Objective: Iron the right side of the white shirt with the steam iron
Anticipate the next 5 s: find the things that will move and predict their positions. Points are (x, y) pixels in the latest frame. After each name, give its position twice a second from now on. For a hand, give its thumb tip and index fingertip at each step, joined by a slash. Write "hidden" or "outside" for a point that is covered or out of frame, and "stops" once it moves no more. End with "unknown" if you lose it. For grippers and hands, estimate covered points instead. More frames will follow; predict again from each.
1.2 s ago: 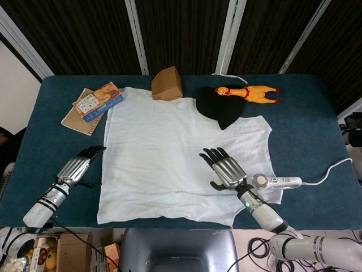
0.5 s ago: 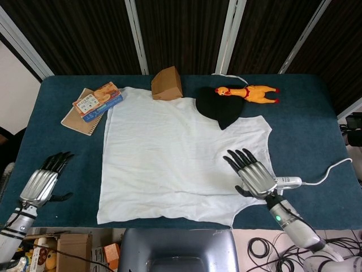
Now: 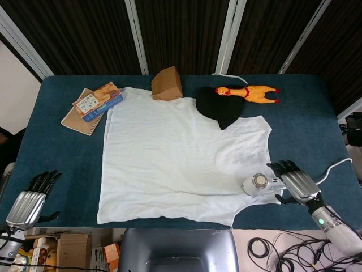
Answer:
white steam iron: (269, 184) (269, 184) (269, 185) (270, 188) (270, 189) (267, 188) (257, 170) (242, 152) (232, 165) (232, 191) (236, 179)
right robot hand: (275, 195)/(266, 164) (275, 190)/(267, 168) (275, 189)/(270, 176) (276, 191)/(271, 180) (275, 193)/(272, 181) (273, 192)/(271, 180) (263, 174)/(261, 163) (247, 156)/(246, 145) (237, 168)/(236, 157) (239, 193)/(235, 183) (242, 182)/(239, 172)

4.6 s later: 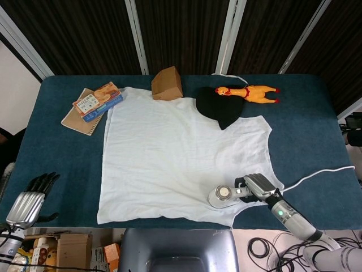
white steam iron: (232, 194) (237, 175) (250, 155) (258, 141) (242, 153) (225, 178) (232, 177) (255, 168) (270, 163) stops
right robot hand: (239, 197)/(235, 186) (243, 178)/(240, 168) (255, 158)/(255, 148) (263, 145)/(263, 135) (248, 156)/(246, 146) (232, 181)/(228, 171) (241, 180)/(237, 169) (261, 172)/(257, 158) (274, 169)/(272, 146) (278, 171)/(278, 139) (282, 171)/(282, 136)

